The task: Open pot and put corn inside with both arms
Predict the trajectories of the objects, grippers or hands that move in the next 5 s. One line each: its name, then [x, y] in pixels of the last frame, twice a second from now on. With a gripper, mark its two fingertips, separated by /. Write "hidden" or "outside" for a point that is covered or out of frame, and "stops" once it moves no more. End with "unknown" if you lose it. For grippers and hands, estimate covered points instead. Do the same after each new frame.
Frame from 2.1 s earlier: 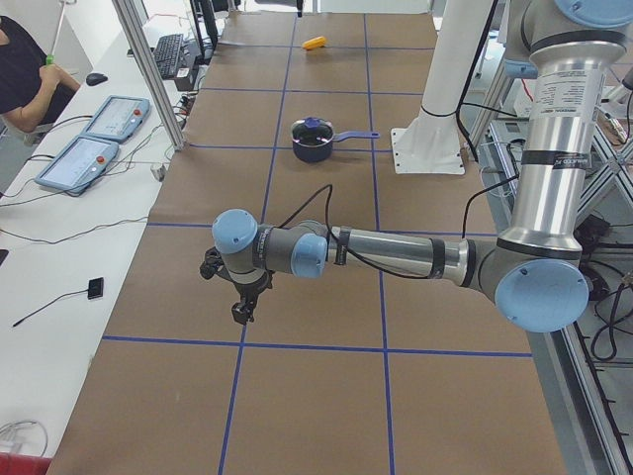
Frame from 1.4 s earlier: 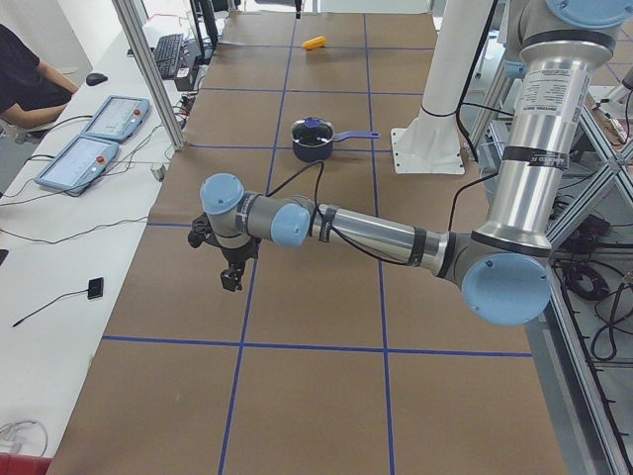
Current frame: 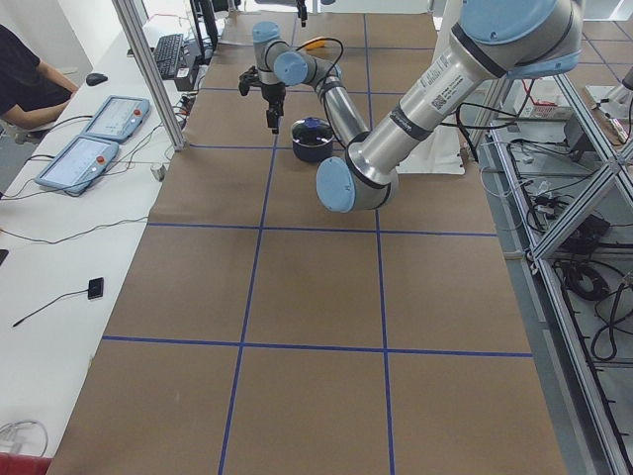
glass pot lid with blue knob: [313, 130] [313, 130] [313, 130] [313, 130] [313, 130] [313, 130] [313, 130] [313, 130] [311, 129] [304, 130] [292, 135]
robot's left gripper: [275, 135]/[280, 118] [297, 121]/[303, 106] [310, 124]/[315, 110] [314, 127]/[320, 113] [311, 130]/[317, 115] [310, 130]/[317, 116] [308, 133]/[315, 118] [308, 133]/[314, 120] [308, 131]/[313, 122] [301, 127]/[305, 117] [286, 135]/[292, 125]
robot's right gripper: [304, 28]/[301, 19] [311, 30]/[306, 22] [314, 31]/[308, 23] [315, 33]/[309, 26] [315, 36]/[308, 28] [315, 38]/[309, 31] [317, 40]/[310, 33] stops

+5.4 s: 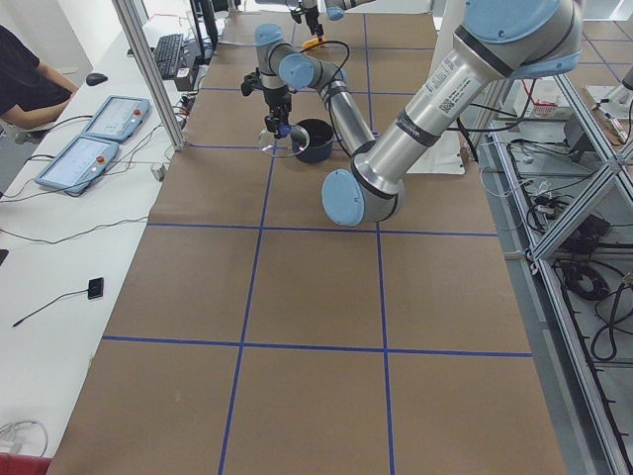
glass pot lid with blue knob: [283, 140] [277, 143] [272, 146] [272, 154] [274, 178] [276, 202] [278, 226] [277, 241] [276, 254] [279, 254] [282, 254]
yellow corn cob: [314, 43] [314, 43] [314, 43] [311, 42] [305, 40] [300, 38] [295, 37] [303, 57] [313, 79] [312, 91] [312, 103]
robot's left gripper: [278, 139]/[286, 128] [271, 142]/[279, 132] [264, 144]/[272, 133] [266, 153]/[274, 142] [267, 172]/[277, 161] [267, 197]/[278, 185] [270, 225]/[282, 213] [269, 251]/[280, 238] [269, 255]/[280, 242] [275, 254]/[284, 240] [277, 256]/[285, 242]
robot's right gripper: [321, 42]/[314, 36] [322, 45]/[315, 39] [321, 45]/[316, 41] [315, 44]/[311, 41] [311, 43]/[307, 40] [303, 35]/[299, 31] [300, 37]/[297, 34] [307, 60]/[305, 56] [318, 81]/[316, 77] [319, 97]/[317, 93] [318, 106]/[316, 102]

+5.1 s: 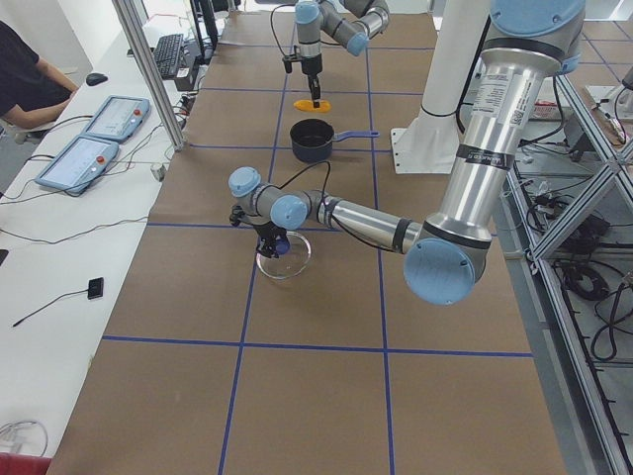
yellow corn cob: [312, 105] [311, 119] [311, 130] [311, 141] [312, 145] stops
robot's left gripper: [276, 257]/[285, 242] [276, 257]/[285, 241] [272, 256]/[285, 234] [268, 252]/[282, 231] [249, 256]/[264, 233] [238, 282]/[256, 257] [243, 305]/[261, 278] [248, 321]/[265, 293] [245, 336]/[262, 305] [247, 344]/[263, 312] [246, 348]/[262, 315]
robot's right gripper: [317, 109]/[315, 105] [317, 120]/[316, 116] [319, 127]/[318, 122] [319, 128]/[316, 120] [308, 106]/[305, 98] [289, 84]/[288, 73] [285, 54]/[285, 41] [286, 26]/[285, 14] [298, 22]/[298, 13] [314, 28]/[313, 19] [324, 28]/[323, 19]

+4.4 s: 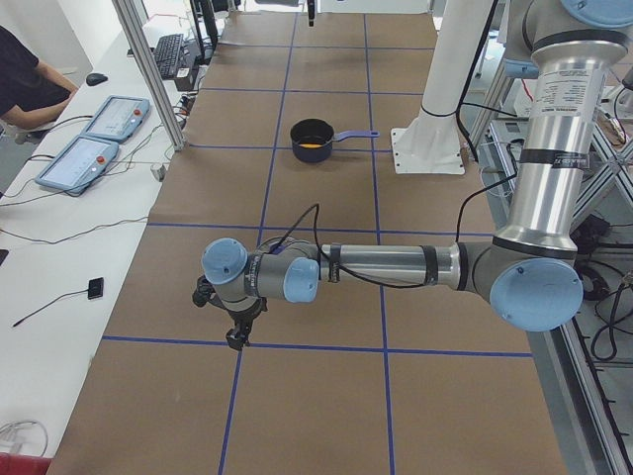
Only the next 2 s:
robot's right gripper: [311, 27]/[310, 18] [324, 28]/[322, 19] [327, 25]/[326, 16] [321, 15]/[319, 4] [321, 17]/[320, 6]

